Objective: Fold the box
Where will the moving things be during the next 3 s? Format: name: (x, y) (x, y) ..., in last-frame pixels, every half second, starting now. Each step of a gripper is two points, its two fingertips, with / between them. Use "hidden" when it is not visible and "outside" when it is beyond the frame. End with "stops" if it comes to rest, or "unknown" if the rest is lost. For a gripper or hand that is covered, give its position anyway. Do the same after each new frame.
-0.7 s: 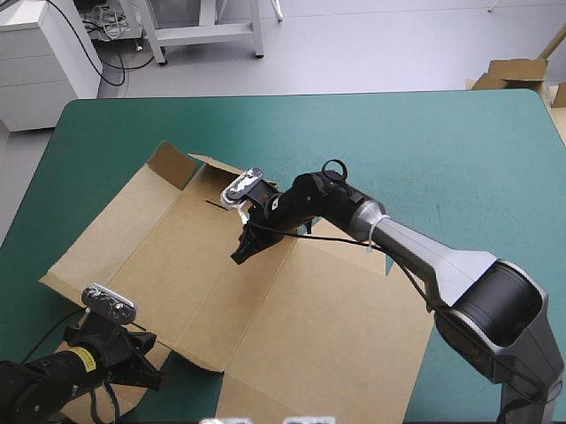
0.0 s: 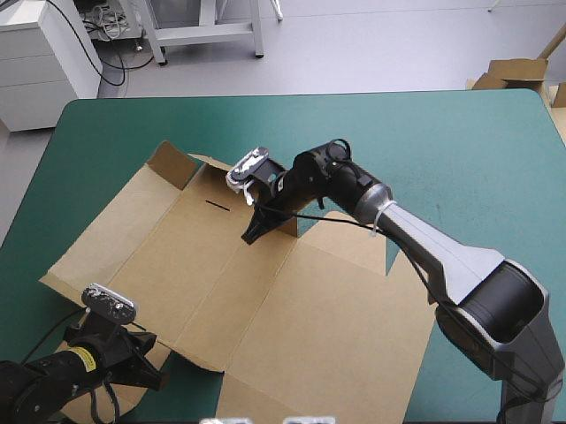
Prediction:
right gripper: (243, 237)/(249, 243) (293, 160)/(297, 167) (300, 151)/(305, 158) (304, 146)/(311, 153) (296, 152)/(316, 161) (278, 188)/(295, 193) (278, 216)/(294, 220)

